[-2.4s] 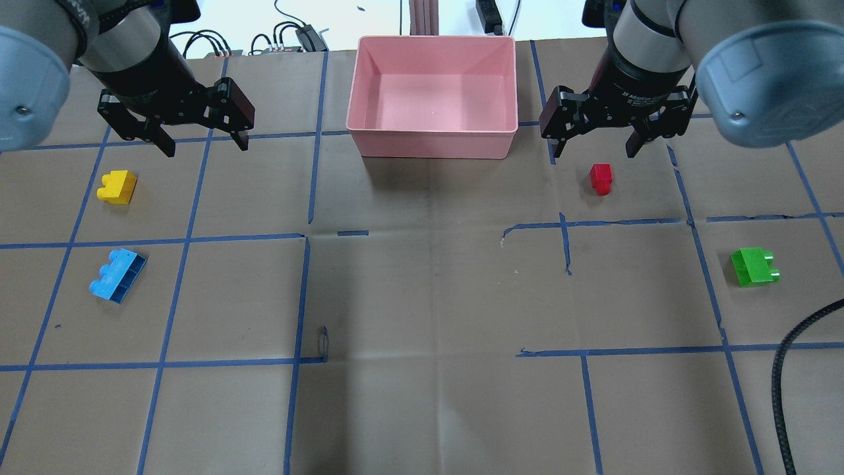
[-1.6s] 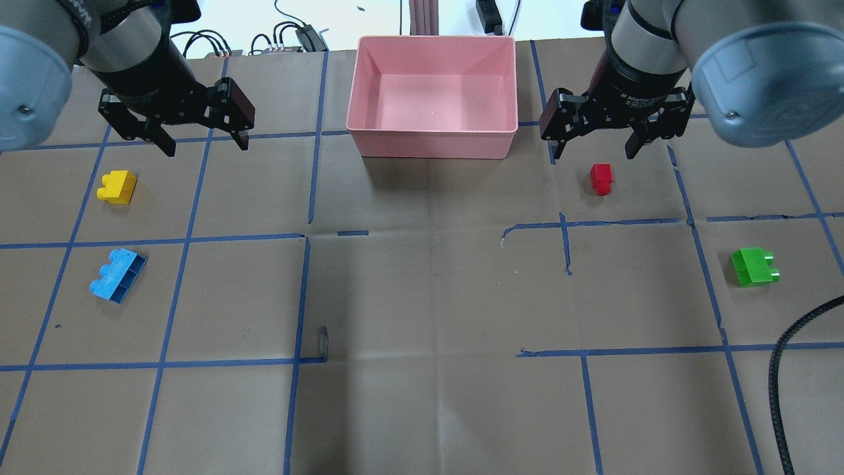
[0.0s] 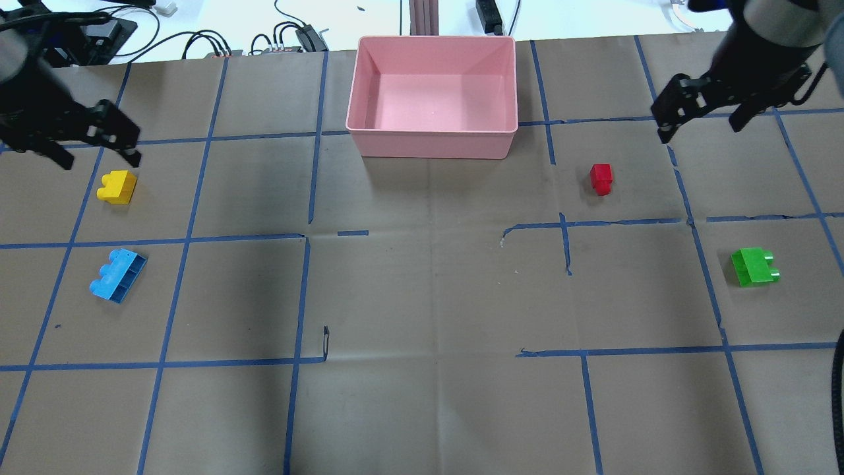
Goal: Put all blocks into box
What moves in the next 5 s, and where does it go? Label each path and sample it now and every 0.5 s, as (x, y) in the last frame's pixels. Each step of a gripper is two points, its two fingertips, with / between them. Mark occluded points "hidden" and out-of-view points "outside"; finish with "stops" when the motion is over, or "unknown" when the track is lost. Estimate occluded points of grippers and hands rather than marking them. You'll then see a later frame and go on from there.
blue block: (119, 274) (119, 274) (119, 274) (119, 274) (119, 274) (119, 275) (119, 276) (120, 279) (110, 272) (94, 231) (116, 159)
green block: (754, 267) (754, 267) (754, 267) (754, 267) (754, 267) (754, 267) (754, 267) (754, 267) (754, 267) (758, 262) (772, 223)
robot's left gripper: (77, 166)/(139, 163) (17, 183)/(69, 190) (14, 206)/(55, 224) (57, 233)/(97, 248) (90, 250)/(129, 261) (103, 255)/(142, 265) (109, 258)/(146, 268) (116, 268)/(149, 276) (110, 266)/(136, 272) (87, 229)/(115, 236) (96, 150)/(128, 152)
robot's right gripper: (662, 139)/(727, 129) (739, 139)/(804, 126) (762, 145)/(824, 129) (760, 191)/(815, 181) (748, 229)/(801, 224) (734, 249)/(784, 244) (730, 260)/(779, 256) (735, 270)/(783, 266) (736, 273)/(783, 269) (741, 274)/(772, 272) (761, 242)/(795, 239)

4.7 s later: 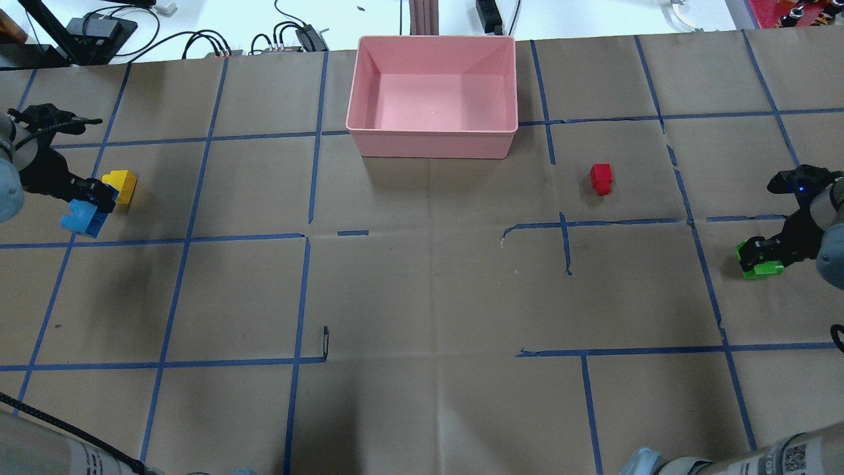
blue block: (87, 211) (148, 130) (259, 74) (346, 61) (376, 83) (380, 101) stops
green block: (760, 260) (773, 193) (718, 107) (613, 47) (530, 32) (485, 44) (452, 57) (436, 86) (426, 123) stops
robot's left gripper: (84, 203)/(113, 208) (126, 121)/(159, 119) (251, 72)/(283, 63) (342, 54)/(372, 45) (361, 69)/(391, 61) (355, 61)/(397, 46) (313, 42)/(361, 26) (197, 49)/(248, 35) (75, 87)/(124, 76) (52, 135)/(96, 131) (84, 171)/(123, 173)
robot's right gripper: (744, 267)/(777, 265) (768, 216)/(803, 211) (707, 113)/(737, 102) (598, 56)/(622, 41) (514, 44)/(536, 29) (481, 54)/(504, 41) (441, 73)/(464, 61) (428, 71)/(463, 52) (463, 61)/(500, 41) (554, 77)/(599, 65) (581, 134)/(628, 131)

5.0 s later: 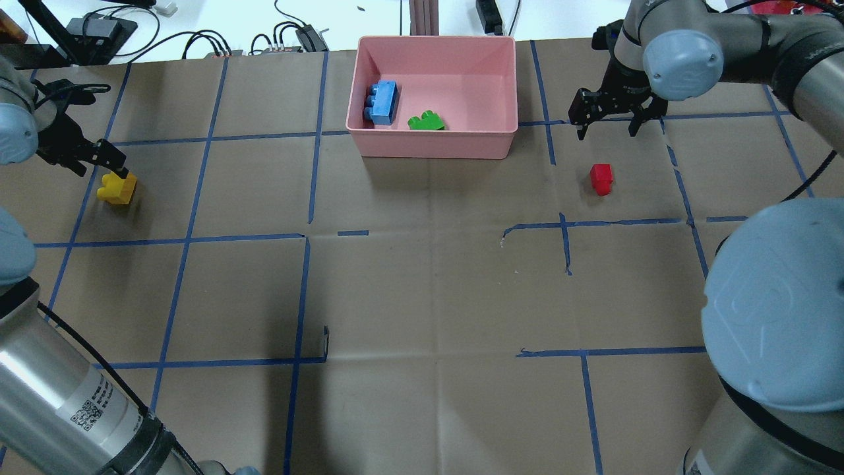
yellow block: (116, 187) (116, 187) (115, 186) (104, 169) (95, 113) (206, 68) (308, 52) (395, 71) (416, 96) (425, 98) (425, 98)
red block: (601, 178) (601, 178) (601, 178) (601, 178) (602, 178) (603, 180) (607, 171) (616, 147) (622, 77) (572, 41) (482, 52)
robot's left gripper: (85, 173)/(124, 174) (94, 187)/(132, 190) (103, 193)/(130, 194) (91, 179)/(117, 181) (69, 116)/(98, 120) (165, 55)/(197, 56) (313, 55)/(343, 51) (379, 73)/(408, 68) (368, 64)/(411, 55) (284, 46)/(333, 39) (208, 98)/(265, 93)
robot's right gripper: (581, 136)/(628, 133) (587, 163)/(632, 161) (584, 185)/(629, 184) (584, 178)/(626, 177) (584, 173)/(625, 174) (585, 184)/(618, 184) (592, 188)/(610, 189) (600, 156)/(618, 156) (619, 76)/(638, 73) (553, 46)/(570, 42) (460, 42)/(476, 36)

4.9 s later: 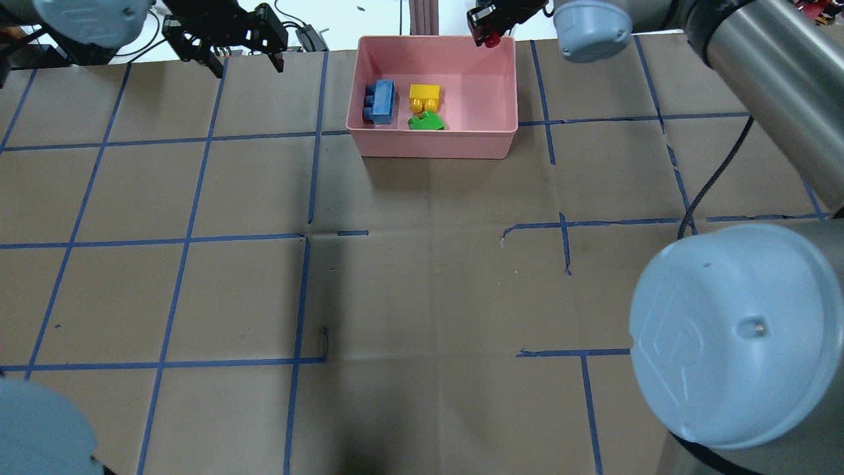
red block: (492, 36) (456, 95) (453, 90) stops
robot's left gripper: (224, 77)/(279, 71) (186, 139)/(247, 137) (174, 162)/(239, 160) (182, 162)/(246, 161) stops
robot's right gripper: (477, 41)/(493, 36) (445, 39)/(470, 29) (440, 42)/(480, 24) (477, 50)/(521, 33) (531, 90)/(587, 79) (555, 174)/(622, 170) (579, 208)/(648, 200) (581, 207)/(650, 199) (580, 204)/(649, 196) (580, 182)/(649, 174) (579, 179)/(648, 171)

